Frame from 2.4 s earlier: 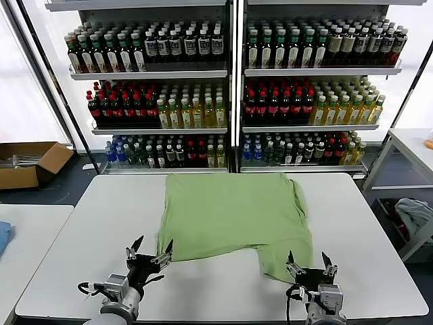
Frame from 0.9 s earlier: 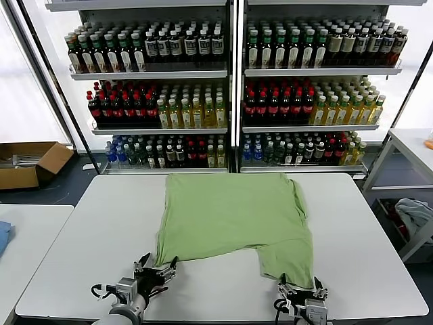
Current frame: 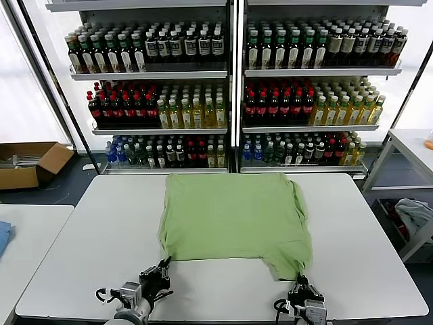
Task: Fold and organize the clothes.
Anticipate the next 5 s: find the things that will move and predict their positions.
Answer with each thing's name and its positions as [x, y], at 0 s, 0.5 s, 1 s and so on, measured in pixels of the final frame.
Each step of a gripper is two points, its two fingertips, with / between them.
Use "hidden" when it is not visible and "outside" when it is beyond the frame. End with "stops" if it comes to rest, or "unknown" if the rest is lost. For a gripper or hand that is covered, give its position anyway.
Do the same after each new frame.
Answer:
green polo shirt: [237, 218] [235, 214] [235, 202] [231, 199] stops
robot's left gripper: [169, 259]/[171, 259] [166, 240]/[168, 241] [166, 219]/[167, 219] [168, 201]/[169, 201] [168, 197]/[169, 197] [162, 197]/[170, 197] [153, 193]/[174, 193] [149, 200]/[173, 201] [148, 204]/[172, 205] [155, 211]/[177, 211] [161, 214]/[172, 215]
robot's right gripper: [300, 277]/[298, 277] [308, 246]/[306, 245] [307, 212]/[305, 212] [294, 192]/[292, 192] [287, 189]/[286, 189] [292, 186]/[279, 185] [311, 186]/[286, 181] [320, 203]/[294, 198] [313, 211]/[288, 207] [311, 217]/[286, 213] [303, 221]/[292, 220]

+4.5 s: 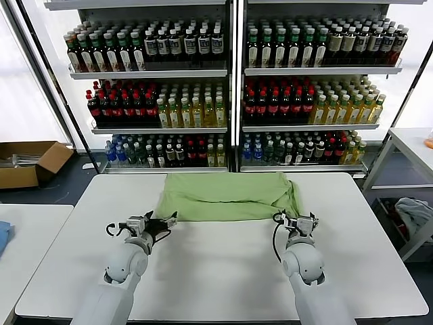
green polo shirt: [230, 196] [231, 197] [232, 199] [234, 205] [238, 217] [243, 231] [248, 244] stops
robot's left gripper: [155, 211]/[177, 211] [161, 214]/[172, 215] [163, 217]/[164, 217] [161, 219]/[163, 220] [164, 255]/[166, 256] [163, 280]/[172, 282] [154, 251]/[182, 255] [160, 218]/[188, 225] [161, 196]/[184, 201] stops
robot's right gripper: [311, 217]/[286, 213] [303, 221]/[292, 220] [302, 225]/[300, 224] [310, 233]/[307, 233] [326, 271]/[324, 270] [348, 279]/[330, 276] [373, 243]/[338, 234] [333, 194]/[304, 199] [309, 176]/[286, 182] [300, 177]/[279, 180] [293, 183]/[273, 185]

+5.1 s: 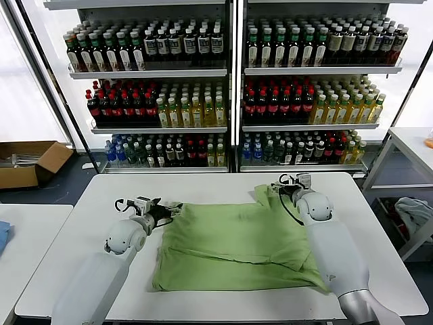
green polo shirt: [248, 244] [248, 244] [247, 244] [246, 244] [245, 245] [245, 251] [244, 258] [244, 261] stops
robot's left gripper: [162, 198]/[183, 203] [168, 204]/[184, 207] [178, 208]/[181, 208] [179, 204]/[180, 205] [174, 200]/[175, 200] [175, 210]/[177, 211] [176, 231]/[177, 231] [176, 244]/[177, 244] [176, 245]/[177, 246] [174, 244]/[176, 244] [170, 240]/[183, 245]
robot's right gripper: [292, 183]/[272, 185] [291, 190]/[272, 192] [286, 196]/[279, 196] [284, 193]/[283, 193] [288, 183]/[287, 183] [306, 201]/[304, 201] [312, 225]/[310, 224] [315, 241]/[313, 241] [318, 243]/[316, 243] [320, 247]/[318, 247] [321, 257]/[318, 257]

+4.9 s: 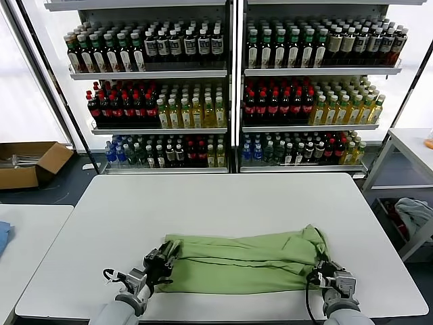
green polo shirt: [246, 263] [246, 263] [246, 263] [246, 263] [243, 263] [214, 257] [110, 243] [124, 245] [136, 247] [138, 248] [141, 248]
robot's left gripper: [171, 241]/[180, 245] [163, 234]/[187, 244] [157, 238]/[183, 244] [157, 251]/[178, 254] [164, 255]/[169, 256] [138, 239]/[140, 239] [37, 207]/[39, 208] [96, 225]/[98, 225] [149, 228]/[151, 228] [169, 232]/[171, 232] [177, 239]/[191, 241]
robot's right gripper: [321, 256]/[319, 256] [328, 252]/[312, 250] [348, 226]/[316, 222] [349, 218]/[316, 214] [353, 216]/[319, 211] [353, 211]/[319, 207] [349, 209]/[315, 205] [353, 216]/[319, 211] [353, 224]/[319, 219] [348, 227]/[314, 222] [344, 227]/[310, 223]

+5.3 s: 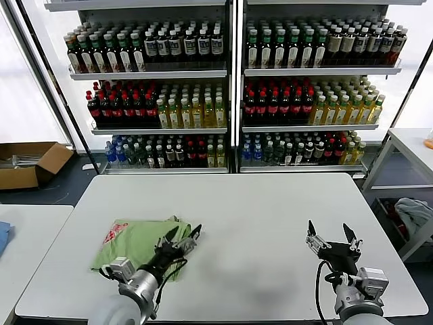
green polo shirt: [143, 248] [144, 248] [145, 248] [145, 248] [145, 248] [143, 247] [132, 245] [99, 238] [111, 234] [171, 242] [203, 250]
robot's left gripper: [180, 227]/[201, 226] [125, 216]/[152, 217] [103, 224]/[131, 227] [100, 234]/[127, 235] [99, 241]/[124, 240] [108, 242]/[122, 241] [107, 238]/[109, 237] [49, 213]/[51, 213] [96, 214]/[98, 215] [204, 233]/[207, 234] [230, 230]/[242, 234]
robot's right gripper: [342, 227]/[309, 223] [333, 225]/[301, 222] [333, 227]/[301, 223] [332, 229]/[299, 226] [333, 229]/[300, 226] [334, 229]/[301, 226] [335, 227]/[302, 224] [332, 225]/[300, 223] [338, 231]/[305, 228] [342, 238]/[310, 234] [340, 243]/[308, 238]

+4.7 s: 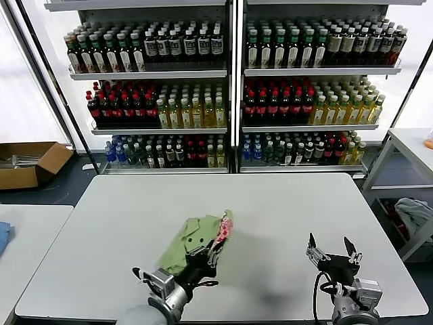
green polo shirt: [198, 248] [207, 252] [217, 256] [220, 258] [223, 256] [239, 250] [255, 244] stops
robot's left gripper: [221, 236]/[225, 238] [227, 225]/[246, 231] [188, 217]/[215, 222] [163, 217]/[190, 221] [156, 220]/[184, 223] [155, 222]/[183, 224] [160, 225]/[188, 227] [161, 229]/[189, 231] [163, 233]/[190, 235] stops
robot's right gripper: [343, 240]/[310, 236] [337, 244]/[305, 240] [293, 253]/[267, 246] [268, 268]/[250, 262] [259, 267]/[249, 265] [271, 247]/[269, 247] [306, 230]/[295, 231] [288, 236]/[261, 240] [283, 251]/[255, 252] [296, 262]/[267, 262] [299, 268]/[270, 268]

